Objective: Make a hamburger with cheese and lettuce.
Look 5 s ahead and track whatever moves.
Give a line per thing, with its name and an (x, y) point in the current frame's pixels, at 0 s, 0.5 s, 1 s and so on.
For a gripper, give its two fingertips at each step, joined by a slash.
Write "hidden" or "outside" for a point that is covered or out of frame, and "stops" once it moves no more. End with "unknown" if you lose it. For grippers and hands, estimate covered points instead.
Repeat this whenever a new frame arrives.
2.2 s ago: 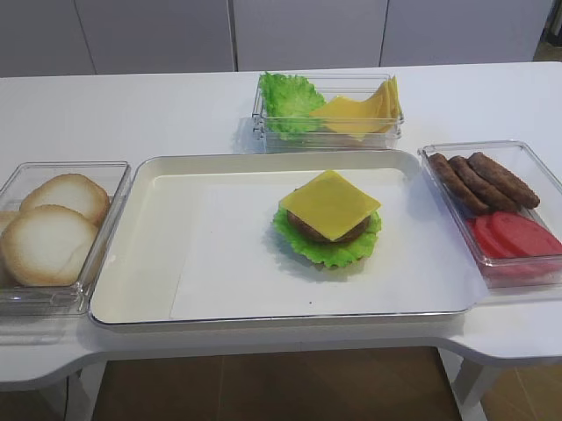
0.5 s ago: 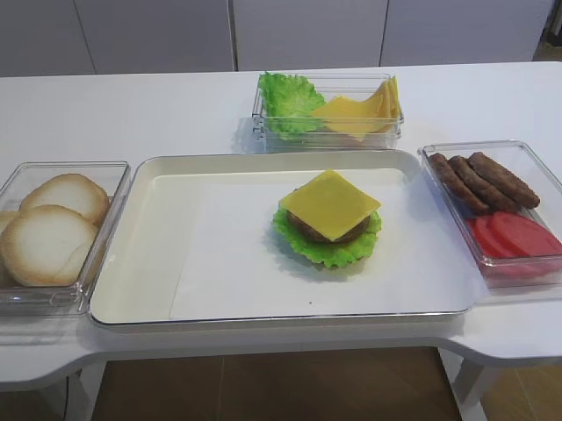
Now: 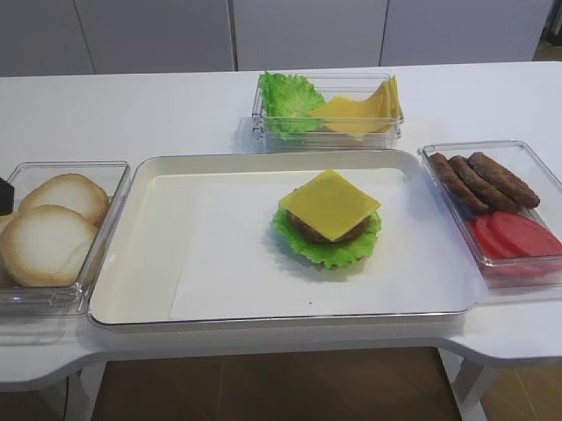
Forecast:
sesame top bun: (49, 246) (49, 246) (49, 246) (49, 246) (49, 246) (49, 246) (51, 246) (54, 244) (54, 239) (52, 228) (46, 205)
robot's left gripper: outside outside outside outside/(10, 256) outside/(21, 258) outside/(26, 255) outside/(36, 264) (1, 276)/(24, 268) (2, 272)/(19, 267) outside/(13, 251) outside

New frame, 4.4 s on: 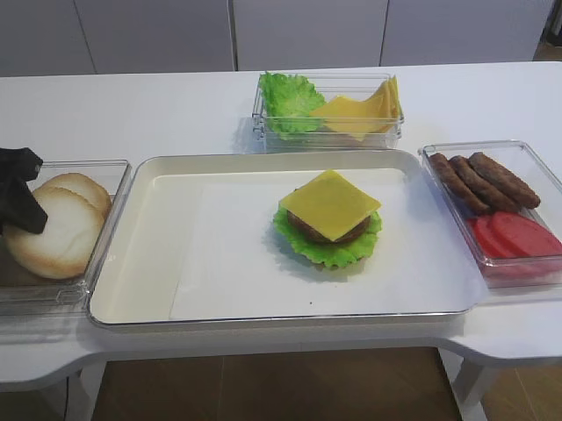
sesame top bun: (54, 232) (47, 209) (56, 190) (114, 180) (172, 170) (228, 165) (278, 153) (313, 151) (329, 163) (332, 172) (337, 163)
robot's left gripper: outside/(14, 257) outside outside (14, 205)/(26, 211) (105, 162)/(115, 177) (170, 124)/(176, 145) (219, 71)/(225, 93) (265, 69)/(271, 90) (296, 79)/(301, 99) (306, 103)/(309, 122) (307, 80)/(312, 99)

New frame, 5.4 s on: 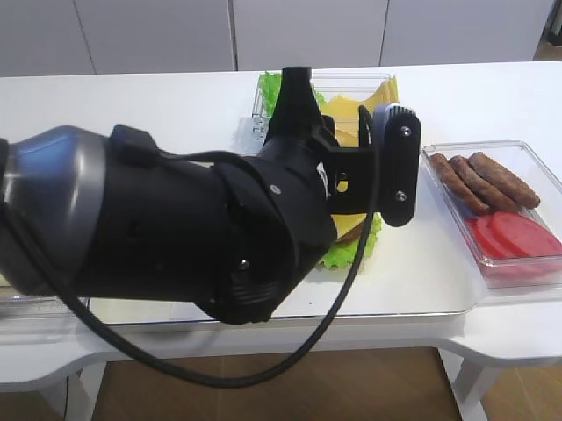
sesame top bun: (329, 164) (329, 175) (334, 180) (339, 185) (340, 187) (340, 188) (340, 189) (340, 192) (342, 196) (344, 199) (344, 203)
robot's left gripper: (298, 84)/(303, 103) (301, 97)/(305, 115) (289, 94)/(293, 112) (307, 101)/(311, 118) (309, 101)/(313, 122) (305, 97)/(310, 123) (310, 97)/(318, 132) (310, 91)/(320, 139) (318, 92)/(332, 140) (321, 105)/(337, 155) (319, 114)/(339, 163)

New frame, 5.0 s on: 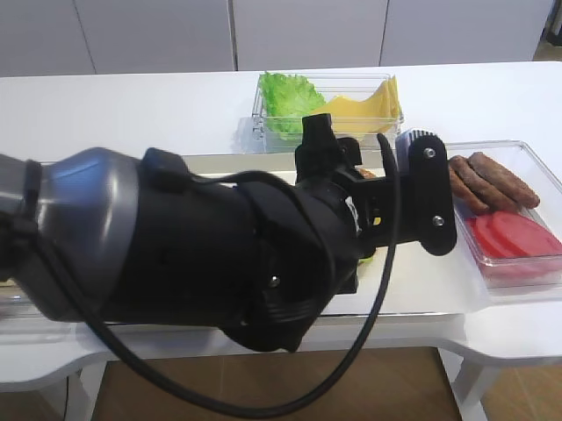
robot's left gripper: (318, 112)/(338, 161) (321, 125)/(344, 173) (318, 116)/(346, 163) (316, 129)/(347, 174) (306, 141)/(344, 182) (248, 156)/(289, 189) (141, 171)/(184, 194) (8, 204)/(57, 217) outside outside outside

